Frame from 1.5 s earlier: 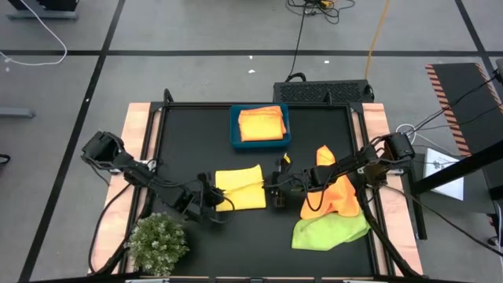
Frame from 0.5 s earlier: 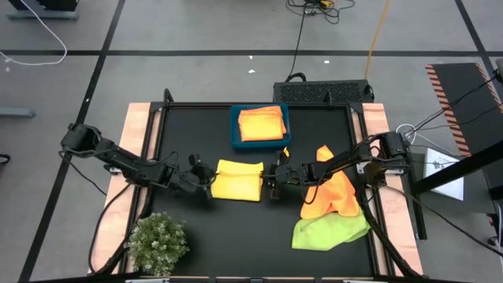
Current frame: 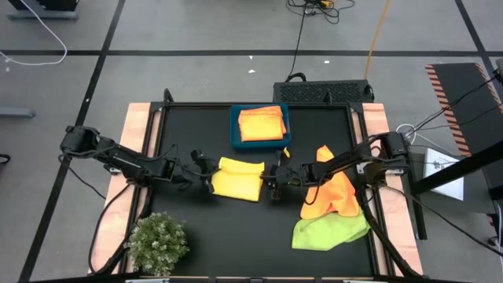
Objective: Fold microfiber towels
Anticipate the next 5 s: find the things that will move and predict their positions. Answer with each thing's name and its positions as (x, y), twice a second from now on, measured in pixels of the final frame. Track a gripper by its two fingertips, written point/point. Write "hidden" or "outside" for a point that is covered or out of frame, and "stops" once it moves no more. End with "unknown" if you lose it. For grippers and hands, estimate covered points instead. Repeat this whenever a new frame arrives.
yellow microfiber towel: (237, 179) (239, 177) (242, 174) stops
left gripper: (220, 168)/(220, 171) (222, 165)/(222, 167) (224, 162)/(224, 163) (227, 164)/(227, 167) (230, 175)/(231, 180) (239, 191)/(241, 200) (254, 188)/(258, 195) (257, 183)/(262, 194) (256, 184)/(261, 195) (257, 187)/(262, 194) (260, 187)/(263, 192)
right gripper: (259, 175)/(259, 178) (261, 172)/(259, 174) (262, 168)/(258, 171) (263, 166)/(259, 171) (265, 166)/(263, 176) (268, 170)/(265, 181) (269, 171)/(266, 181) (270, 177)/(268, 187) (267, 186)/(265, 196) (264, 190)/(261, 197) (262, 189)/(260, 194)

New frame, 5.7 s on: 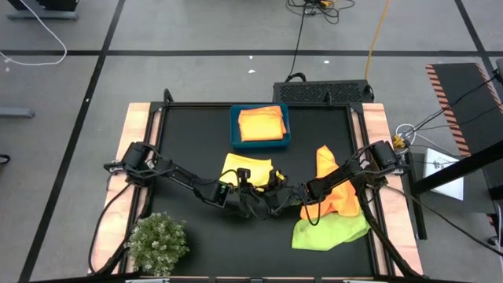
yellow microfiber towel: (246, 173) (247, 172) (248, 172) (248, 171) (248, 175) (253, 146) (257, 129) stops
left gripper: (263, 188)/(265, 190) (244, 179)/(248, 182) (228, 171)/(233, 174) (226, 171)/(228, 173) (229, 172)/(230, 175) (232, 142)/(233, 144) (236, 123)/(237, 125) (238, 121)/(238, 124) stops
right gripper: (259, 187)/(257, 190) (260, 184)/(260, 187) (261, 182)/(262, 184) (260, 182)/(261, 184) (265, 173)/(266, 175) (274, 143)/(275, 145) (279, 125)/(279, 127) stops

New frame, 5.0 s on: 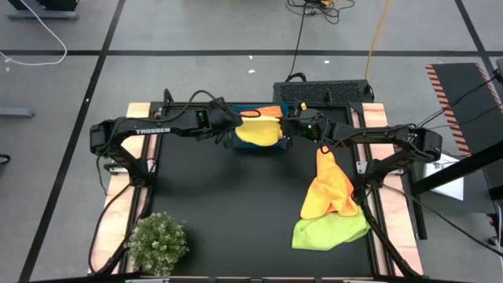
left gripper: (241, 120)/(241, 123) (240, 123)/(240, 126) (241, 127)/(241, 129) (243, 127)/(243, 130) (244, 120)/(244, 123) (243, 116)/(243, 119) (241, 112)/(241, 115) (240, 111)/(240, 117) (239, 109)/(240, 119) (244, 155)/(244, 164) (247, 175)/(247, 183)
right gripper: (279, 121)/(279, 123) (279, 124)/(279, 126) (278, 127)/(278, 129) (278, 127)/(278, 130) (278, 121)/(278, 123) (277, 117)/(277, 119) (278, 114)/(278, 116) (277, 112)/(279, 118) (288, 112)/(288, 122) (299, 160)/(300, 169) (304, 193)/(304, 202)

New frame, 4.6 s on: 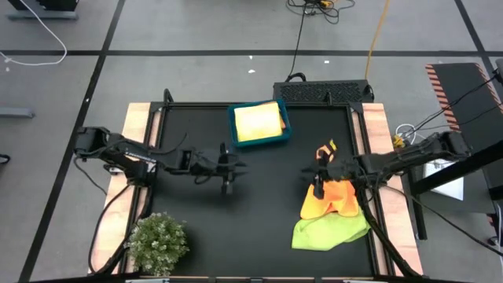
orange microfiber towel: (329, 189) (329, 189) (329, 189) (328, 187) (315, 183) (300, 178) (291, 175) (284, 171) (284, 171) (283, 173) (276, 179)
left gripper: (245, 164)/(245, 173) (248, 178)/(248, 186) (249, 178)/(249, 186) (249, 178)/(249, 186) (250, 178)/(250, 186) (255, 178)/(255, 186) (261, 178)/(262, 187) (266, 179)/(267, 187) (266, 184)/(267, 189) (263, 186)/(263, 189) (247, 179)/(247, 181)
right gripper: (302, 170)/(303, 178) (305, 199)/(304, 208) (303, 207)/(307, 217) (299, 207)/(301, 211) (288, 189)/(289, 191) (281, 171)/(281, 173) (278, 160)/(278, 162) (277, 152)/(277, 153) (277, 152)/(277, 153) (278, 154)/(278, 156) (283, 165)/(283, 167)

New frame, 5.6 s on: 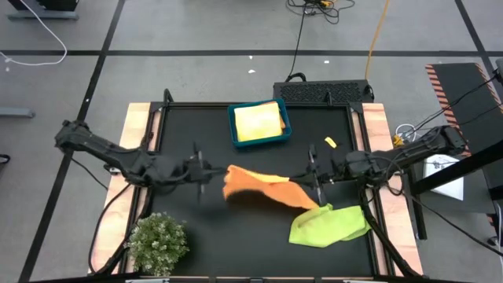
orange microfiber towel: (268, 187) (268, 189) (267, 191) (267, 192) (268, 191) (268, 191) (268, 191) (267, 192) (262, 195) (252, 189) (247, 186)
left gripper: (228, 170)/(228, 171) (232, 173)/(232, 175) (236, 177)/(236, 179) (239, 179)/(239, 182) (239, 179)/(239, 182) (239, 179)/(239, 182) (239, 179)/(239, 182) (238, 178)/(238, 180) (232, 172)/(232, 174) (215, 165)/(215, 167) (200, 163)/(200, 165)
right gripper: (288, 178)/(288, 180) (284, 180)/(284, 184) (279, 181)/(279, 188) (277, 182)/(277, 190) (278, 181)/(276, 191) (280, 179)/(276, 192) (281, 179)/(276, 193) (283, 179)/(277, 192) (282, 176)/(281, 179) (286, 181)/(286, 182) (291, 189)/(291, 190)

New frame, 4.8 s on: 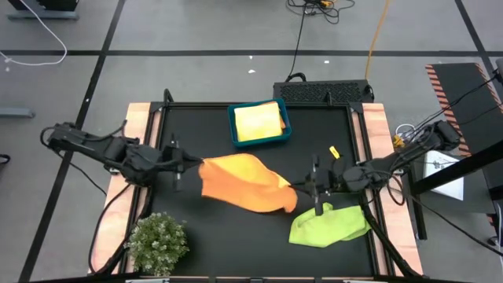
orange microfiber towel: (246, 183) (250, 186) (253, 186) stops
left gripper: (203, 160)/(203, 163) (206, 161)/(206, 164) (216, 162)/(216, 164) (222, 163)/(222, 166) (225, 164)/(225, 166) (226, 164)/(226, 167) (226, 164)/(226, 167) (226, 164)/(226, 167) (226, 164)/(226, 166) (222, 164)/(222, 167) (215, 167)/(215, 169)
right gripper: (288, 185)/(288, 186) (290, 178)/(290, 180) (292, 169)/(292, 172) (295, 164)/(294, 168) (296, 158)/(295, 163) (297, 154)/(295, 160) (297, 154)/(295, 160) (297, 154)/(295, 160) (296, 154)/(295, 158) (294, 156)/(294, 159) (291, 161)/(291, 164)

